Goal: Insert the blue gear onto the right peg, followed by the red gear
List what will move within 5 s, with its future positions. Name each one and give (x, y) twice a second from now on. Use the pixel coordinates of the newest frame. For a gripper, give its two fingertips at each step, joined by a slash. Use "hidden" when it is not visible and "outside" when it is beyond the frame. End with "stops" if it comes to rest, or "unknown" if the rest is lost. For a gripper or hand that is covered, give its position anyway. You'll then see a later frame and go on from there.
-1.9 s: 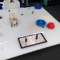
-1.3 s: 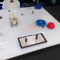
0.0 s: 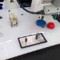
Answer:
blue gear: (41, 23) (41, 23) (41, 23) (41, 23) (42, 23) (43, 22) (45, 19) (43, 21) (41, 25) (39, 30) (37, 33)
gripper: (39, 22)/(53, 21) (36, 23)/(50, 22) (33, 25)/(46, 24) (32, 27)/(45, 25) (35, 27)/(44, 25) (36, 25)/(45, 24) (38, 21)/(47, 20) (34, 22)/(45, 21) (31, 26)/(43, 25) (28, 33)/(41, 31) (25, 37)/(38, 35)

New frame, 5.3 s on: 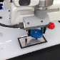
blue gear: (37, 33) (37, 32) (37, 33) (38, 33) (38, 34) (37, 35) (37, 36) (37, 38) stops
gripper: (25, 37)/(38, 35) (26, 35)/(39, 34) (25, 36)/(38, 35) (28, 36)/(41, 35) (27, 37)/(40, 36) (26, 39)/(39, 37) (26, 39)/(39, 38) (26, 42)/(38, 41) (27, 40)/(40, 39) (26, 31)/(45, 29) (25, 23)/(42, 21)

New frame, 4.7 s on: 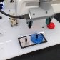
red gear: (51, 25) (51, 25) (51, 25) (51, 25) (51, 25) (51, 25) (51, 25) (51, 25) (51, 25) (51, 25) (52, 24)
gripper: (26, 27)/(44, 25) (23, 21)/(40, 19) (22, 19)/(37, 18) (29, 22)/(44, 20) (29, 19)/(43, 18) (34, 23)/(48, 21) (41, 25)/(56, 23) (41, 25)/(54, 24) (44, 29)/(57, 27) (43, 31)/(56, 29) (45, 31)/(54, 29)

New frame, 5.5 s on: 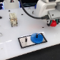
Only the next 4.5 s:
red gear: (53, 23) (54, 20) (52, 20) (48, 24) (44, 27) (42, 29) (41, 31) (39, 32) (38, 35) (37, 37)
gripper: (48, 28)/(54, 27) (49, 23)/(56, 22) (46, 23)/(54, 22) (40, 25)/(48, 24) (35, 31)/(44, 30) (31, 37)/(40, 36) (30, 38)/(39, 37) (30, 36)/(39, 35) (28, 39)/(37, 38) (28, 41)/(37, 40)

